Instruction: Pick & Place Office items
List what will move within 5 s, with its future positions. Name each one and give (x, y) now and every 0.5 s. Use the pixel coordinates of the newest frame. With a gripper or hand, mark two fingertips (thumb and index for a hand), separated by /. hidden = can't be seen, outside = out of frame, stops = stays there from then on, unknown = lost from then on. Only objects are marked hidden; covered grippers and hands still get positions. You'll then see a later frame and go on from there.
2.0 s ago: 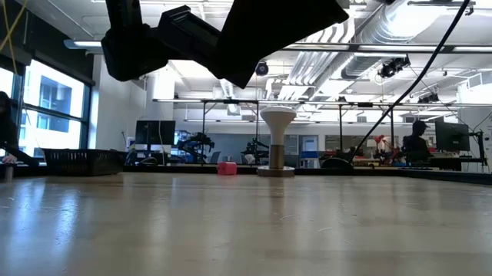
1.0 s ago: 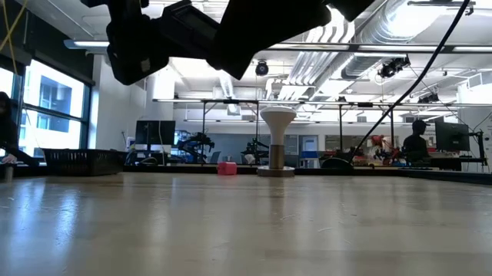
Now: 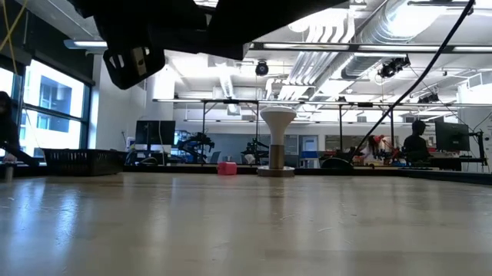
black plastic basket: (85, 162) (85, 162) (85, 162) (85, 162) (85, 162) (85, 162) (81, 162) (81, 162) (101, 162) (116, 163) (116, 163)
robot's left gripper: (203, 46)/(203, 32) (209, 40)/(209, 26) (191, 28)/(193, 23) (119, 89)/(123, 89) (90, 118)/(95, 120) (97, 133)/(103, 134) (88, 141)/(94, 143) (89, 142)/(94, 144) (90, 148)/(102, 152) (111, 113)/(130, 112) (35, 64)/(36, 49)
robot's right gripper: (218, 43)/(243, 28) outside outside (321, 51)/(323, 31) (328, 79)/(331, 63) (315, 84)/(320, 70) (307, 87)/(313, 73) (301, 85)/(307, 71) (302, 88)/(308, 73) (305, 92)/(310, 77) (306, 94)/(311, 79)

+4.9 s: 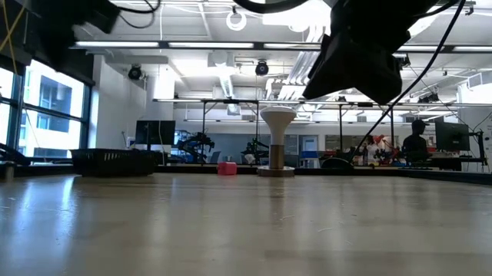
robot's left gripper: (64, 73)/(69, 62) outside outside outside outside outside outside outside outside outside outside
robot's right gripper: (307, 94)/(312, 78) (303, 93)/(308, 79) (305, 96)/(310, 81) (305, 97)/(310, 82) (307, 97)/(311, 82) (299, 102)/(304, 87) (281, 103)/(287, 89) (273, 101)/(279, 88) (272, 102)/(278, 89) (272, 107)/(279, 94) (271, 108)/(278, 95)

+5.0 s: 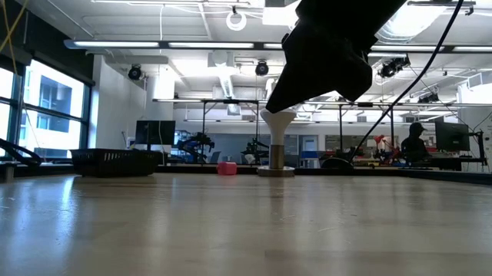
robot's left gripper: outside outside (122, 51)/(113, 65) (220, 37)/(220, 51) outside outside outside outside outside outside outside
robot's right gripper: (271, 108)/(278, 95) (274, 112)/(278, 99) outside outside outside outside outside/(293, 4) outside outside outside outside

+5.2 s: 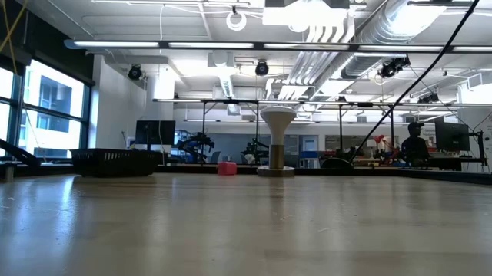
human hand on the left: outside outside outside outside outside (207, 156)/(208, 161) (178, 152)/(178, 156) (139, 150)/(137, 154) (95, 155)/(92, 158) (50, 159)/(46, 162) (60, 159)/(57, 164)
human hand on the right: outside outside (415, 161)/(418, 166) (371, 162)/(374, 166) (317, 165)/(319, 170) (270, 164)/(272, 169) (217, 164)/(219, 169) (171, 162)/(174, 167) (140, 156)/(143, 160) (109, 149)/(112, 154) (116, 152)/(119, 157)

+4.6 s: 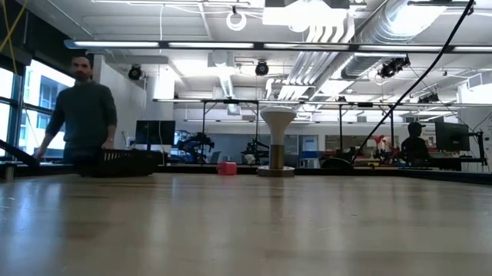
human hand on the left: (42, 159)/(37, 163) (65, 159)/(62, 164) (85, 155)/(82, 159) (61, 161)/(60, 165) (52, 160)/(51, 165) (50, 160)/(49, 164) (48, 160)/(49, 164) (48, 160)/(49, 165) (39, 136)/(36, 140) (24, 143)/(21, 148) (27, 147)/(28, 153)
human hand on the right: (103, 148)/(106, 153) (120, 153)/(122, 158) (130, 149)/(133, 153) (115, 150)/(117, 155) (88, 149)/(91, 153) (88, 148)/(91, 153) (87, 148)/(90, 153) (89, 148)/(92, 153) (89, 148)/(92, 153) (89, 149)/(92, 153) (94, 150)/(96, 155)
robot's left gripper: outside outside outside (241, 45)/(235, 27) (237, 44)/(230, 25) (233, 41)/(225, 21) (232, 42)/(224, 22) (232, 43)/(224, 22) (222, 46)/(210, 26) (226, 48)/(215, 25) (235, 67)/(227, 45)

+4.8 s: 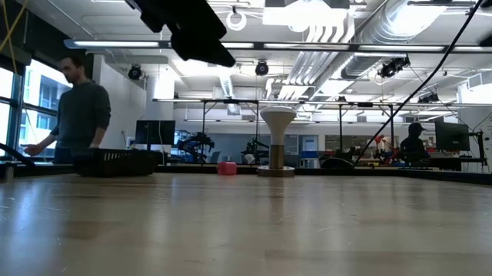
human hand on the left: (22, 145)/(23, 151) (35, 151)/(35, 156) (49, 157)/(47, 161) (61, 160)/(58, 164) (70, 158)/(67, 163) (79, 157)/(77, 162) (117, 158)/(115, 163) (209, 158)/(207, 164) (280, 160)/(279, 166) (388, 160)/(386, 166) (490, 167)/(490, 175)
human hand on the right: (90, 150)/(92, 154) (100, 151)/(102, 155) (110, 152)/(112, 156) (119, 153)/(121, 157) (127, 153)/(129, 158) (135, 154)/(136, 158) (139, 154)/(141, 159) outside outside outside outside
robot's left gripper: (232, 62)/(223, 33) (224, 95)/(220, 88) (214, 124)/(226, 109) (200, 132)/(217, 122) (210, 128)/(225, 120) (214, 141)/(231, 133) (215, 150)/(232, 146) (217, 149)/(234, 144) (217, 161)/(234, 157) (217, 166)/(234, 163) (217, 167)/(234, 165)
robot's right gripper: outside/(489, 42) outside/(420, 6) (381, 22)/(390, 30) (373, 37)/(383, 41) (372, 48)/(382, 51) (371, 49)/(382, 52) (371, 56)/(382, 58) (370, 55)/(381, 57) (370, 55)/(380, 57) stops

